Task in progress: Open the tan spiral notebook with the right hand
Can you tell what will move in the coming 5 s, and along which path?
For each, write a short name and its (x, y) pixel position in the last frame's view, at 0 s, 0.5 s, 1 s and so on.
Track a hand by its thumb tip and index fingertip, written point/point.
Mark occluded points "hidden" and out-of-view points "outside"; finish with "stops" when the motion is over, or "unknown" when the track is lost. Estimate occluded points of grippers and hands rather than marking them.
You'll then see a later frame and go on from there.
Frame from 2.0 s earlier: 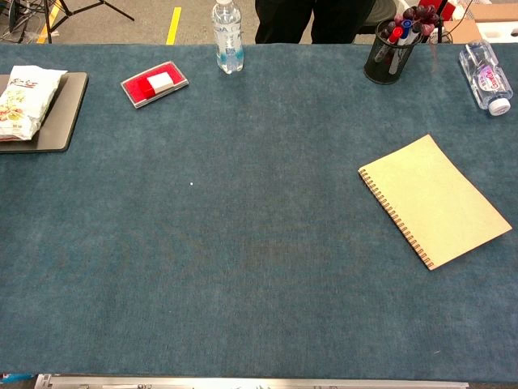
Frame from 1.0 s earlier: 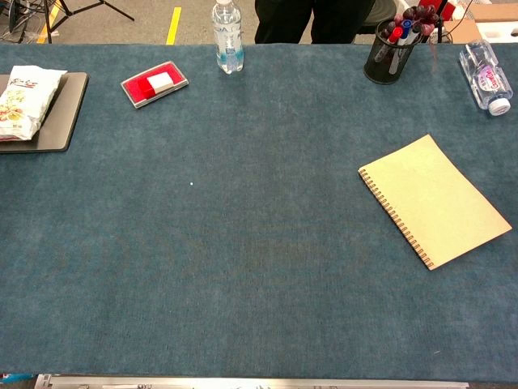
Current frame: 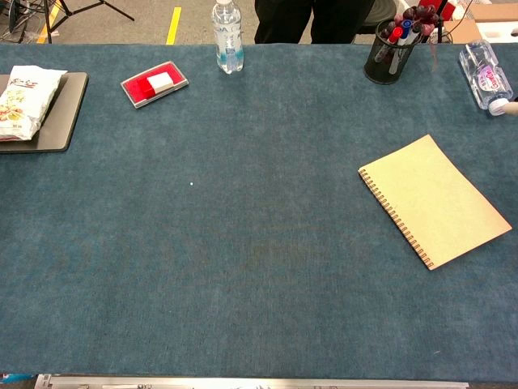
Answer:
tan spiral notebook: (433, 201) (433, 201) (433, 201) (433, 201) (433, 201) (433, 201) (433, 201) (422, 203) (413, 204) stops
black and white robot hand: (516, 174)/(502, 108) (516, 196)/(478, 139) (516, 204)/(477, 148) (516, 204)/(480, 148) (516, 207)/(477, 151) (516, 216)/(462, 162) (509, 224)/(450, 174) (495, 237)/(433, 187) (475, 248)/(414, 200) (479, 246)/(421, 197) (498, 229)/(439, 178)

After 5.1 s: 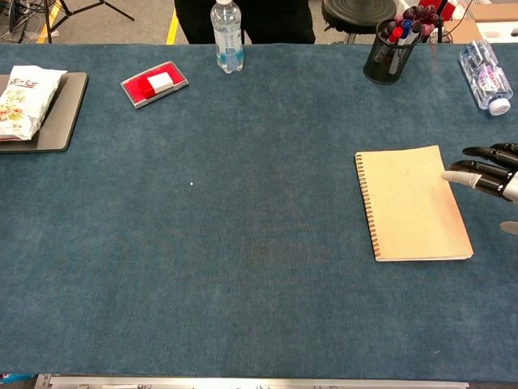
tan spiral notebook: (411, 204) (411, 204) (411, 204) (411, 204) (411, 204) (411, 204) (406, 202) (397, 197) stops
black and white robot hand: (501, 226)/(442, 175) (491, 232)/(433, 185) (478, 228)/(426, 188) (477, 230)/(424, 189) (467, 233)/(414, 192) (463, 235)/(410, 195) (458, 232)/(407, 192) (445, 223)/(401, 180) (442, 218)/(398, 176) stops

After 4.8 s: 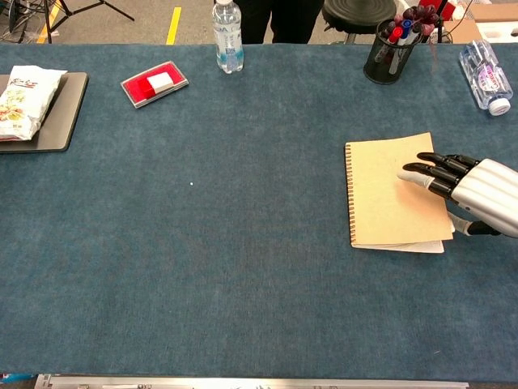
tan spiral notebook: (394, 194) (394, 194) (394, 197) (405, 200) (427, 200) (439, 201) (427, 203) (413, 207) (382, 217) stops
black and white robot hand: (441, 215)/(397, 174) (439, 219)/(397, 173) (440, 216)/(421, 205) (454, 211)/(436, 203) (473, 203)/(459, 198) (461, 200)/(450, 198) (418, 203)/(407, 200) (378, 200)/(363, 202) (359, 213)/(329, 138) (357, 206)/(333, 127) (346, 200)/(328, 119)

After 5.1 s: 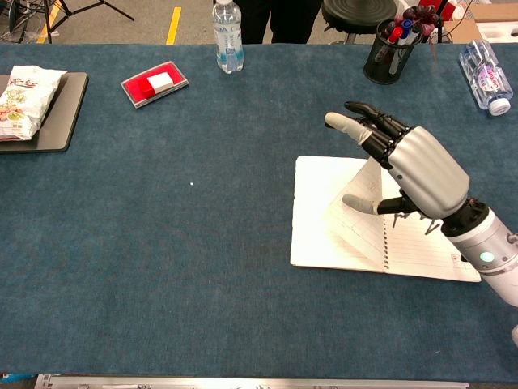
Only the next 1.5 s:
black and white robot hand: (343, 199)/(326, 118) (393, 169)/(407, 57) (467, 154)/(482, 38) outside

